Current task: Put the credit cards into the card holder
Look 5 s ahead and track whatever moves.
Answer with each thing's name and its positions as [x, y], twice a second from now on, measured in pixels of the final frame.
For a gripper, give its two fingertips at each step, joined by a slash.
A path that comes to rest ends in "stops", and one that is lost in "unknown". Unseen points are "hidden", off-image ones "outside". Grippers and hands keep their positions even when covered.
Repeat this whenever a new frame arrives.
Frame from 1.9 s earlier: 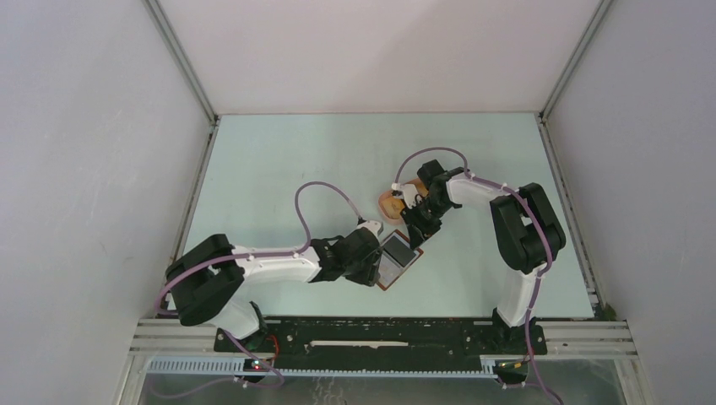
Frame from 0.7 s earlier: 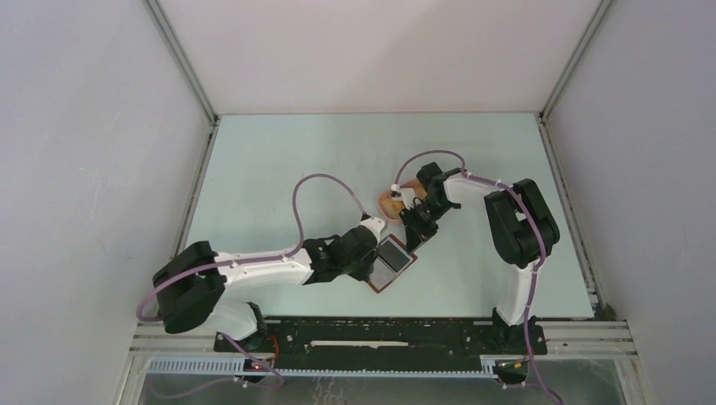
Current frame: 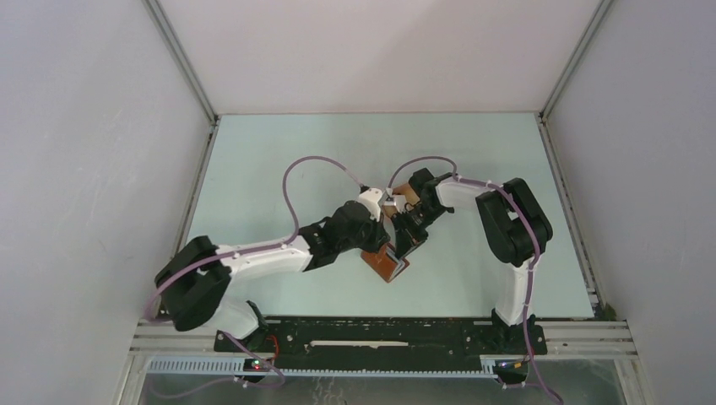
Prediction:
brown leather card holder: [385, 263] [385, 263] [385, 263] [385, 263] [387, 262] [399, 259] [410, 257] [411, 257] [413, 256] [409, 257] [403, 259]
robot's left gripper: [388, 238]/[388, 238] [400, 239]/[400, 239] [399, 237]/[407, 239] [391, 210]/[401, 212] [356, 209]/[372, 211] [354, 230]/[369, 227] [362, 253]/[375, 250] [378, 258]/[390, 254] [396, 258]/[406, 253] [408, 261]/[412, 259] [397, 261]/[398, 261]
robot's right gripper: [396, 259]/[398, 258] [414, 237]/[415, 237] [417, 226]/[418, 225] [390, 276]/[389, 273] [392, 267]/[392, 265] [405, 263]/[405, 261] [408, 249]/[409, 247] [420, 252]/[421, 249] [421, 253]/[423, 251] [421, 253]/[422, 250] [429, 231]/[431, 226]

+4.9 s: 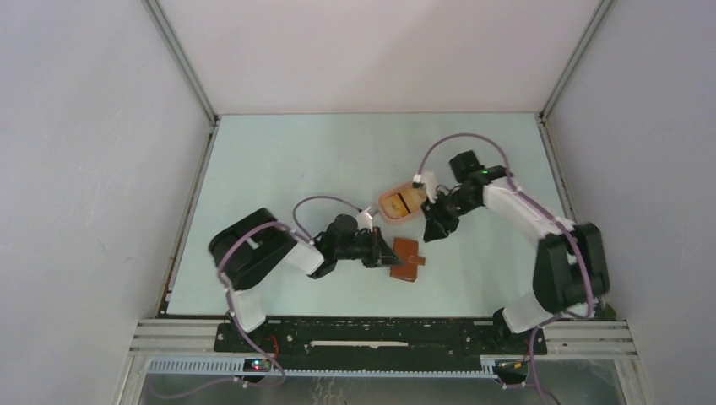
brown leather card holder: [405, 258] [390, 259] [380, 263] [381, 271] stops
robot's left gripper: [403, 262]/[403, 262] [383, 246]/[384, 247] [375, 266]/[375, 267] [379, 267]/[377, 282] [373, 268]/[380, 295] [345, 242]/[367, 257] [353, 252]/[364, 254] [361, 263]/[366, 264] [369, 262]/[372, 263] stops
robot's right gripper: [425, 239]/[427, 236] [435, 205]/[441, 188] [424, 218]/[430, 211] [409, 239]/[416, 231] [404, 248]/[408, 236] [396, 269]/[390, 247] [393, 267]/[388, 248] [389, 269]/[384, 253] [387, 264]/[385, 256] stops

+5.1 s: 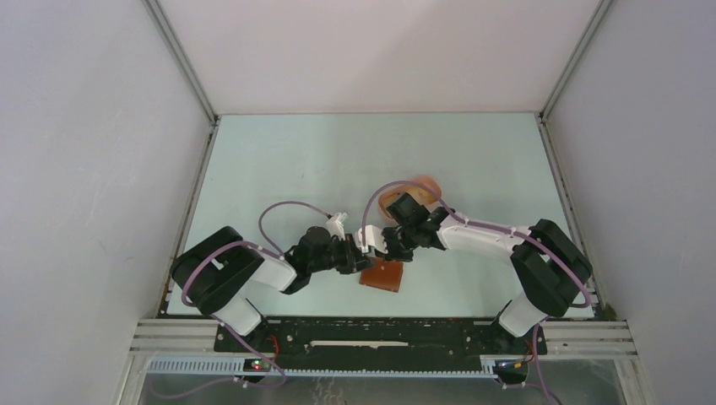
robot's left gripper: [374, 263]/[374, 263] [375, 262]/[375, 262] [375, 263]/[375, 263] [375, 263]/[375, 263] [376, 263]/[376, 263] [376, 263]/[376, 263] [383, 262]/[383, 262] [383, 265]/[383, 265] [379, 263]/[380, 263] [334, 206]/[356, 217] [281, 178]/[311, 187]
robot's right gripper: [386, 259]/[386, 259] [387, 264]/[387, 264] [385, 268]/[385, 268] [385, 272]/[385, 272] [385, 272]/[385, 272] [385, 272]/[385, 272] [384, 272]/[384, 272] [384, 272]/[384, 272] [390, 282]/[386, 266] [427, 232]/[434, 201] [486, 156]/[513, 146]

